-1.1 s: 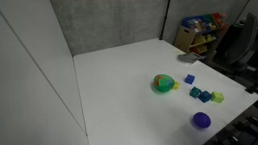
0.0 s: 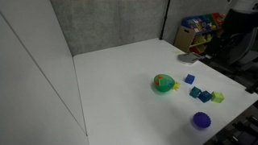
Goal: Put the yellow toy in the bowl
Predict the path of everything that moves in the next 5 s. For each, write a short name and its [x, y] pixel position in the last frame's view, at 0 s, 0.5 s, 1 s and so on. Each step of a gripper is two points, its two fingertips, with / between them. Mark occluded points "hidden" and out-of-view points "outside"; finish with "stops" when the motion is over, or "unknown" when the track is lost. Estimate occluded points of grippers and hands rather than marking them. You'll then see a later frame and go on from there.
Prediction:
gripper: [223, 57]/[208, 64] [203, 52]/[188, 54] [196, 56]/[183, 56] [193, 65]/[180, 64] [192, 68]/[179, 65] [194, 69]/[181, 66] [194, 71]/[181, 66] [192, 75]/[180, 69] [191, 80]/[180, 74] [189, 85]/[178, 79] [183, 86]/[173, 80]

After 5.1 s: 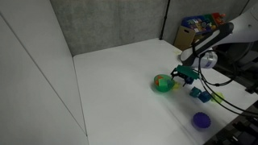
yellow star toy: [175, 86] [175, 85] [174, 84] [174, 76] [172, 69] [170, 74] [170, 81] stops
gripper: [183, 86]/[172, 80] [180, 87]/[170, 81] [177, 86]/[171, 82] [177, 77]/[172, 74] [174, 69]/[169, 66] [173, 76]/[168, 73] [176, 76]/[166, 70] [178, 64]/[166, 58] [193, 54]/[179, 50] [222, 42]/[207, 41] [251, 23]/[236, 24]

